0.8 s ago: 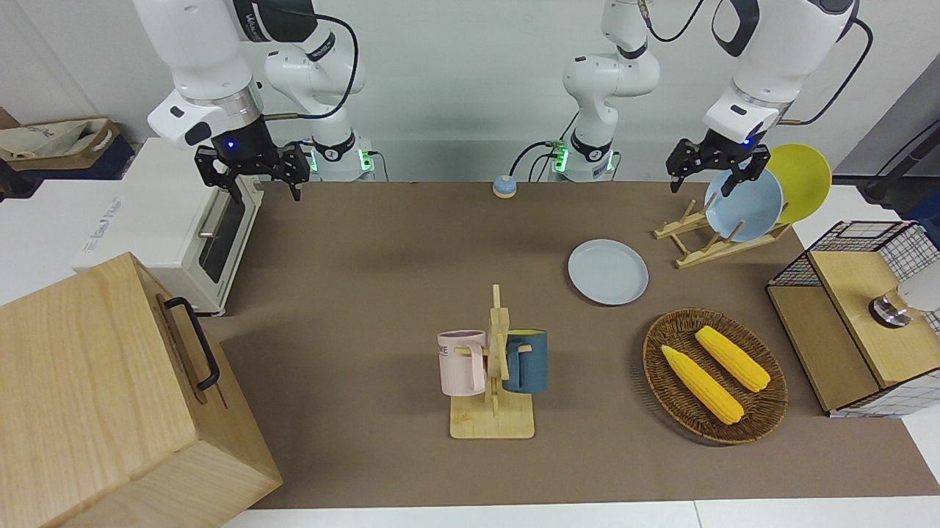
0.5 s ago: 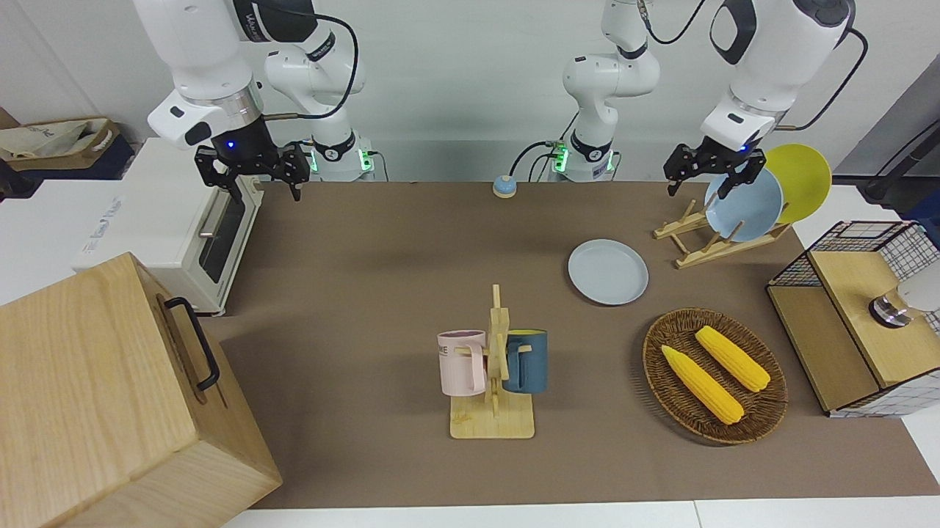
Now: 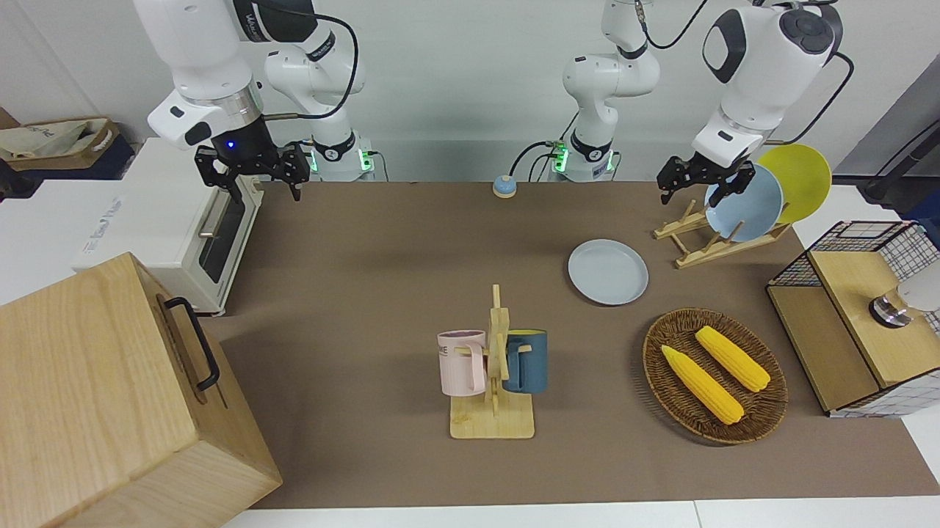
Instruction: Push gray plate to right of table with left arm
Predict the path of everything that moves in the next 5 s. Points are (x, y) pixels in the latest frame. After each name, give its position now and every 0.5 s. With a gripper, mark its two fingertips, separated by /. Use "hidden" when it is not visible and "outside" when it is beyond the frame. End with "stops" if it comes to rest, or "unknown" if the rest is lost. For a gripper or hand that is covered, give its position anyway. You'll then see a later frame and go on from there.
gray plate: (608, 271) (608, 271) (608, 271) (608, 271) (608, 271) (608, 271) (608, 271) (608, 272) (603, 273) (565, 274) (521, 272)
right gripper: (664, 204)/(714, 207) (656, 223)/(701, 225) (646, 239)/(689, 240) (635, 254)/(677, 256) (625, 269)/(665, 270) (623, 271)/(662, 272) (629, 273)/(655, 275) (636, 274)/(649, 275) (635, 274)/(640, 274) (596, 276)/(601, 275) (552, 273)/(557, 271)

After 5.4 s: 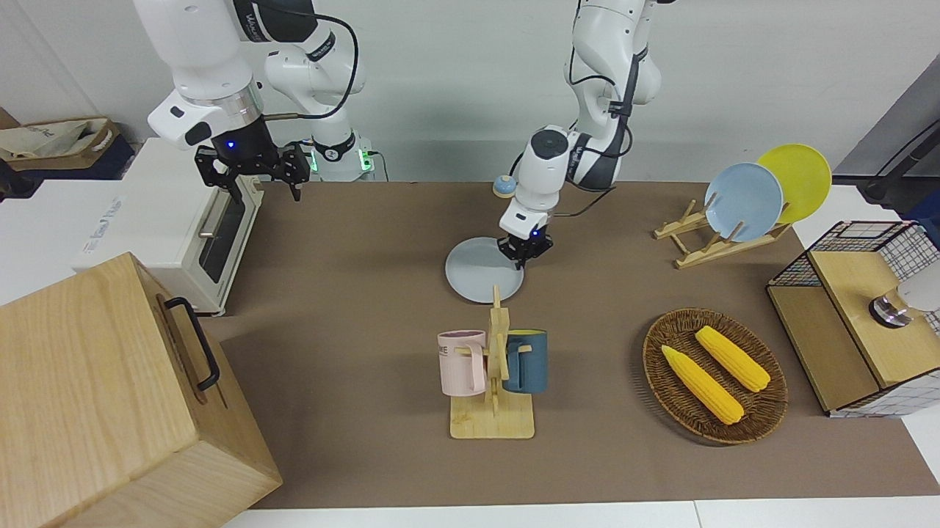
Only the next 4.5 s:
gray plate: (485, 270) (441, 268) (407, 265) (388, 264) stops
right gripper: (517, 268)/(521, 267) (473, 265)/(478, 264) (439, 263)/(444, 261) (421, 263)/(427, 261) (410, 264)/(439, 262) (414, 265)/(452, 262) (444, 262)/(484, 259) (500, 255)/(542, 252) (561, 244)/(606, 243) (620, 228)/(668, 229)

